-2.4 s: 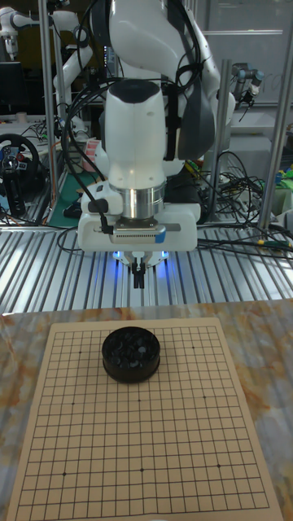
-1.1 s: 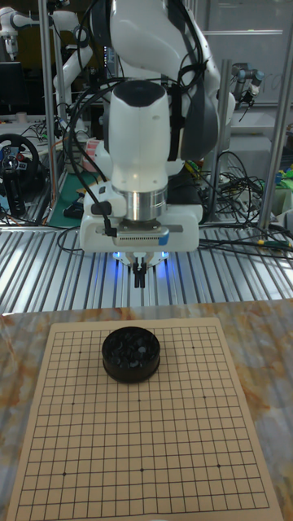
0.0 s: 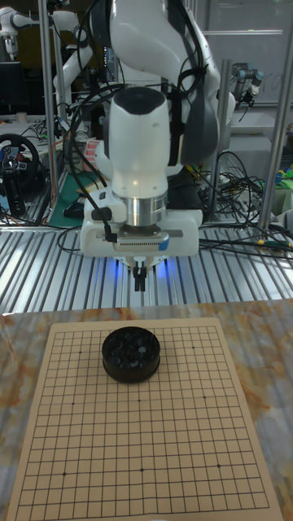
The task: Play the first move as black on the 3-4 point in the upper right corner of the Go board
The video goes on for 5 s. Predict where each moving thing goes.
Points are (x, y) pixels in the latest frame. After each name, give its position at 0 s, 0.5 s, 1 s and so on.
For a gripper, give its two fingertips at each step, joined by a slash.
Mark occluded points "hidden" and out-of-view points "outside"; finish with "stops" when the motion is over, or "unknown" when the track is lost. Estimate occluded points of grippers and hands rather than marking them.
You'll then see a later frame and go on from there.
robot gripper: (137, 291)/(143, 291) (135, 296)/(140, 296) (133, 299)/(139, 299) (132, 302)/(138, 302) (131, 304)/(137, 304) (127, 309)/(133, 309) (123, 314)/(129, 314) (128, 311)/(133, 311) (131, 311)/(136, 311) (133, 313)/(138, 313) (135, 316)/(140, 316)

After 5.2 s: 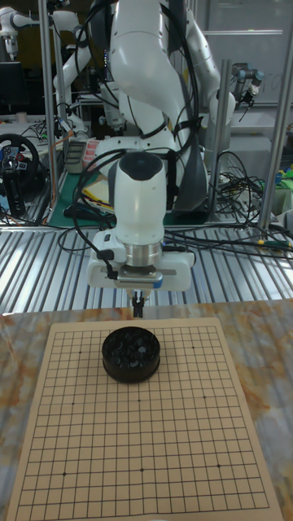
robot gripper: (136, 317)/(141, 317) (133, 328)/(138, 328) (131, 340)/(136, 340) (130, 345)/(135, 345) (131, 346)/(136, 346) (129, 346)/(138, 346) (121, 347)/(146, 346) (113, 348)/(154, 346) stops

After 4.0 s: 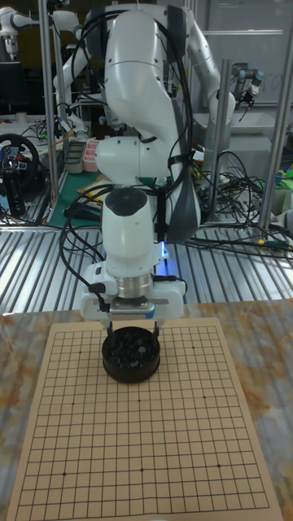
robot gripper: (113, 348)/(154, 346) (113, 348)/(154, 347) (114, 348)/(154, 347) (112, 349)/(153, 349) (112, 351)/(152, 350) (111, 354)/(151, 352) (111, 355)/(151, 354) (112, 356)/(151, 354) (113, 356)/(150, 354) (119, 355)/(143, 354) (125, 355)/(137, 354)

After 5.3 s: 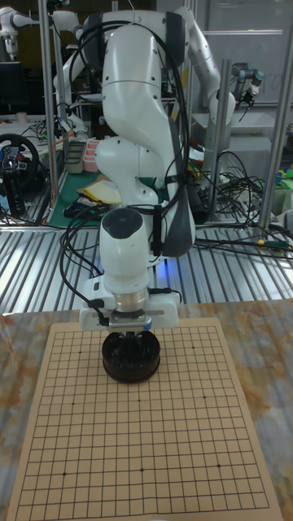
robot gripper: (128, 355)/(135, 354) (128, 355)/(134, 354) (128, 353)/(134, 353) (129, 349)/(134, 348) (129, 344)/(135, 344) (129, 342)/(136, 342) (126, 342)/(139, 342) (114, 342)/(151, 342) (114, 342)/(152, 342) stops

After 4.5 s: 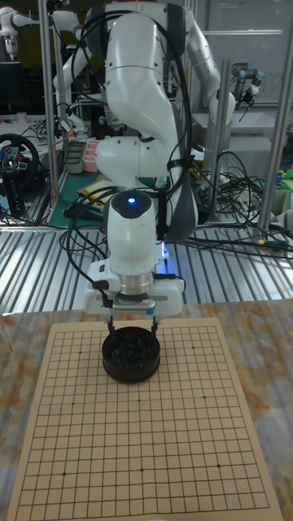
robot gripper: (113, 342)/(153, 342) (114, 342)/(154, 341) (115, 341)/(155, 340) (116, 341)/(155, 339) (118, 342)/(152, 341) (120, 343)/(148, 342) (122, 344)/(145, 343) (125, 345)/(142, 345) (127, 346)/(139, 346) (129, 348)/(136, 347) (128, 349)/(137, 348)

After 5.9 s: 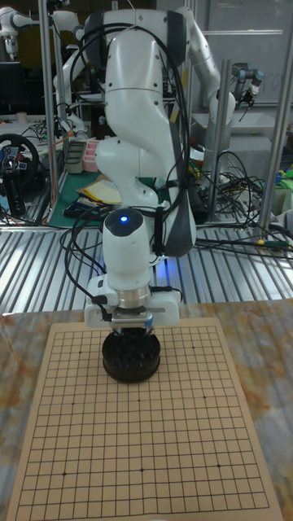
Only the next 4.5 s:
black bowl of Go stones: (131, 355) (135, 352) stops
robot gripper: (123, 351)/(145, 350) (116, 351)/(152, 349) (115, 351)/(153, 349) (116, 351)/(152, 349) (120, 350)/(149, 349) (124, 350)/(145, 349) (127, 350)/(141, 349) (130, 350)/(138, 349) (130, 350)/(138, 349) (132, 347)/(139, 347)

